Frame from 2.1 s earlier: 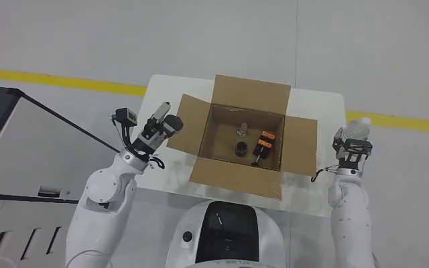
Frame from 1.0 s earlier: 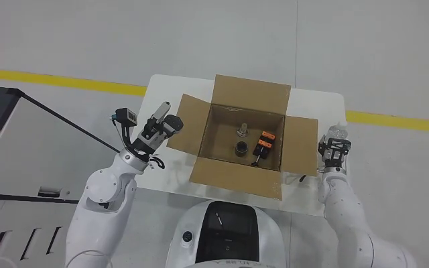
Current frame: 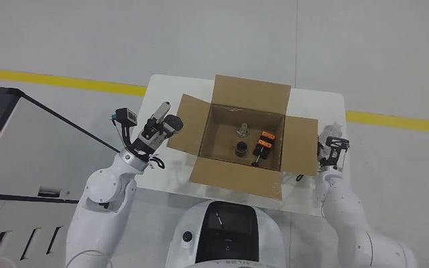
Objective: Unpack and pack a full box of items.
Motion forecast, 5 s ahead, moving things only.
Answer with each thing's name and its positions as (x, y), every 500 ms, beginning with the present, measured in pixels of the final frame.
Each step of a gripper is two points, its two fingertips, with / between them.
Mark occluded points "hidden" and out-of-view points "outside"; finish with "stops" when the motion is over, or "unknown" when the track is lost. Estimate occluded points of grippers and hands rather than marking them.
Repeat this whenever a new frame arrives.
crumpled clear plastic wrap: (331, 135) (328, 139) (329, 142) stops
right gripper: (319, 137)/(337, 140) (318, 143)/(335, 144) (318, 145)/(337, 144) (318, 148)/(341, 145) (327, 143)/(361, 145) (353, 129)/(399, 134) (350, 121)/(398, 121) (339, 115)/(386, 110) (285, 120)/(320, 104) (233, 137)/(254, 115) (229, 143)/(249, 122)

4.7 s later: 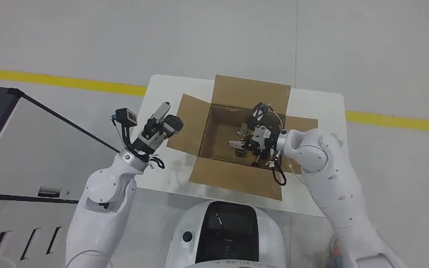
dark metal tube: (241, 149) (241, 149) (241, 149) (241, 149) (241, 149) (241, 149) (241, 149) (240, 147) (236, 142) (241, 138) (252, 137)
right gripper: (229, 143)/(249, 122) (229, 143)/(249, 122) (235, 145)/(254, 126) (237, 144)/(255, 128) (236, 144)/(247, 132) (239, 144)/(248, 134) (241, 145)/(247, 139) (240, 144)/(244, 139) (237, 140)/(241, 134) (243, 136)/(247, 132) (256, 136)/(260, 132)

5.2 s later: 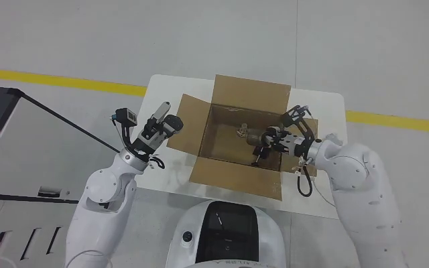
dark metal tube: (257, 137) (288, 148) (341, 169) (330, 176) (328, 176) (325, 177) stops
right gripper: (261, 137)/(265, 133) (294, 149)/(297, 145) (349, 172)/(351, 169) (335, 176)/(338, 173) (331, 177)/(333, 173) (326, 178)/(329, 173) (323, 178)/(326, 173) (324, 176)/(328, 172) (331, 170)/(341, 167) (320, 145)/(334, 143) (282, 135)/(296, 128)

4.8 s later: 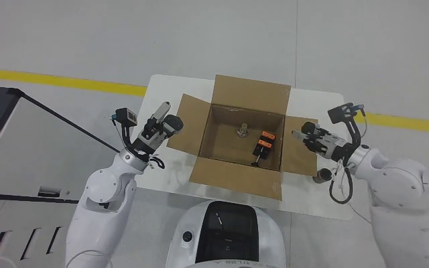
right gripper: (293, 133)/(305, 127) (266, 139)/(282, 130) (227, 142)/(241, 127) (215, 134)/(240, 125) (225, 133)/(249, 128) (217, 133)/(245, 128) (218, 132)/(245, 127) (231, 130)/(253, 127) (238, 127)/(252, 127) (239, 126)/(247, 126) (237, 124)/(245, 124)

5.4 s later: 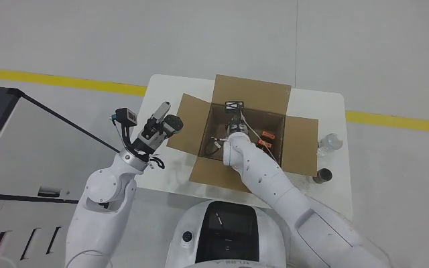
small brass cylinder: hidden (248, 121) (278, 129) (307, 138) (332, 151) (348, 169) (364, 187) (349, 191) (340, 188) (335, 187) (331, 187)
right gripper: (231, 120)/(239, 120) (244, 121)/(253, 120) (273, 129)/(283, 129) (302, 138)/(313, 138) (326, 150)/(338, 150) (342, 168)/(354, 168) (359, 186)/(370, 186) (344, 191)/(353, 190) (337, 190)/(344, 187) (331, 189)/(339, 185) (328, 189)/(336, 185)

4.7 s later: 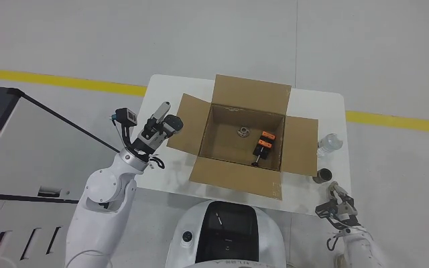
right gripper: (329, 189)/(337, 185) (328, 190)/(335, 184) (328, 189)/(339, 185) (366, 184)/(384, 182) (369, 145)/(395, 141) (338, 111)/(372, 102) (290, 117)/(330, 100) (268, 123)/(302, 105) (303, 132)/(324, 128) (337, 143)/(345, 154) (320, 158)/(321, 172)

